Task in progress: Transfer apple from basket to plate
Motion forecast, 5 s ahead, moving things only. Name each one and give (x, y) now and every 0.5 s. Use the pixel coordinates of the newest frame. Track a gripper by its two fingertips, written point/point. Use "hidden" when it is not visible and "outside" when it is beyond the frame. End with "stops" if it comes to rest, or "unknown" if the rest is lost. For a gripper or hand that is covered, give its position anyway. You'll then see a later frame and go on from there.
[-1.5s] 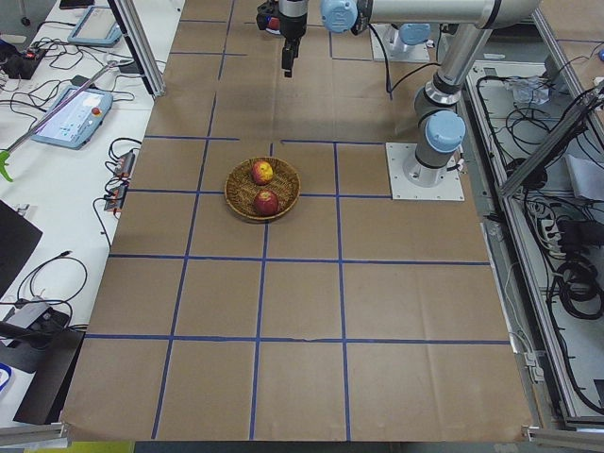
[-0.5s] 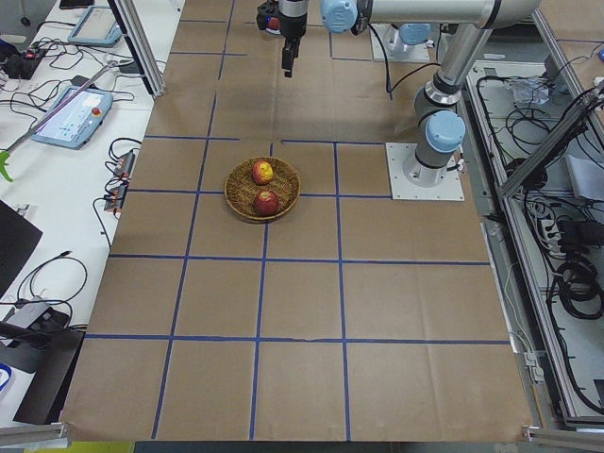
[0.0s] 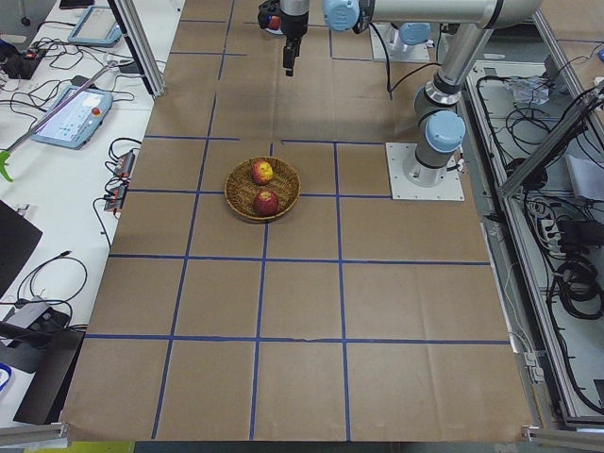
red-yellow apple: (262, 173) (262, 173) (262, 173) (262, 173) (262, 173) (262, 173) (262, 173) (262, 173) (262, 173) (262, 157) (261, 124)
robot's left gripper: (289, 77)/(295, 58) (290, 76)/(296, 58) (284, 78)/(289, 59) (272, 109)/(275, 89) (257, 137)/(265, 118) (248, 172)/(259, 152) (250, 180)/(260, 160) (256, 184)/(265, 164) (258, 186)/(267, 166) (259, 182)/(265, 169) (254, 146)/(259, 135)

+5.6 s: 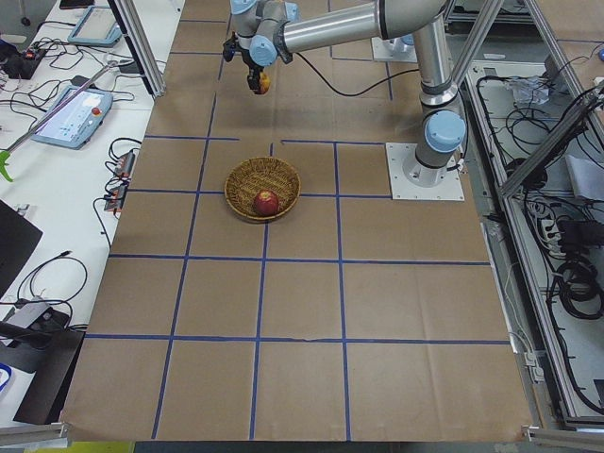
robot's left gripper: (258, 94)/(261, 85) (263, 91)/(266, 83) (266, 96)/(269, 87) (266, 98)/(269, 90) (267, 100)/(270, 91) (266, 101)/(271, 87) (264, 93)/(270, 79) (268, 73)/(275, 58) (275, 70)/(284, 52) (295, 69)/(301, 50) (295, 71)/(301, 52)
robot's right gripper: outside outside outside outside outside outside outside outside outside (284, 11)/outside (277, 48)/(281, 34)

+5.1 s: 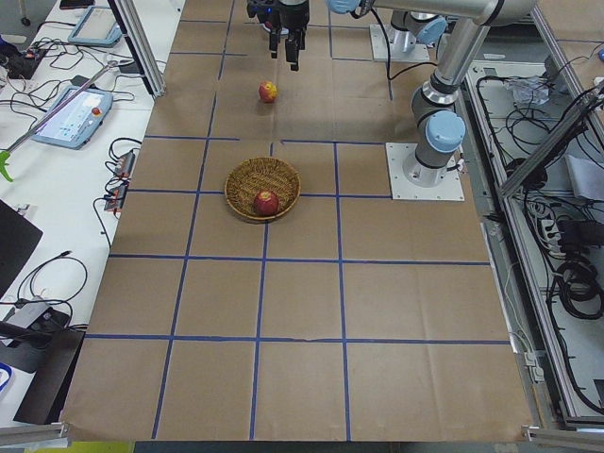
red-yellow apple: (268, 92) (268, 92) (268, 92) (268, 92) (264, 88) (256, 71) hidden hidden hidden hidden hidden
robot's right gripper: (277, 55)/(280, 40) (271, 79)/(273, 64) (266, 94)/(268, 80) (270, 99)/(272, 85) (268, 97)/(270, 87) (258, 77)/(260, 69) (262, 21)/(262, 13) outside outside (282, 5)/outside (283, 6)/outside

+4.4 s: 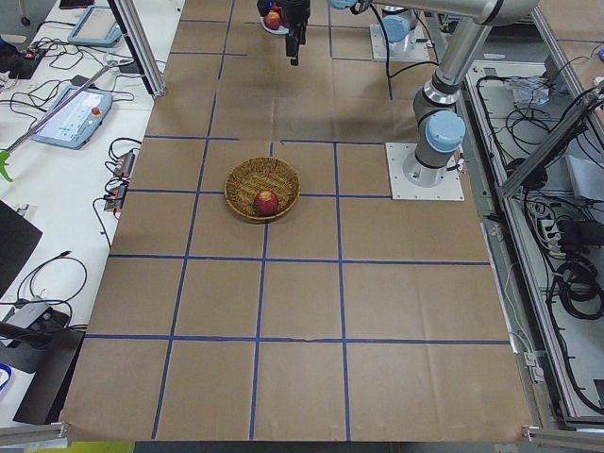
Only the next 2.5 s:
robot's right gripper: (281, 4)/outside (283, 7)/outside outside outside outside outside

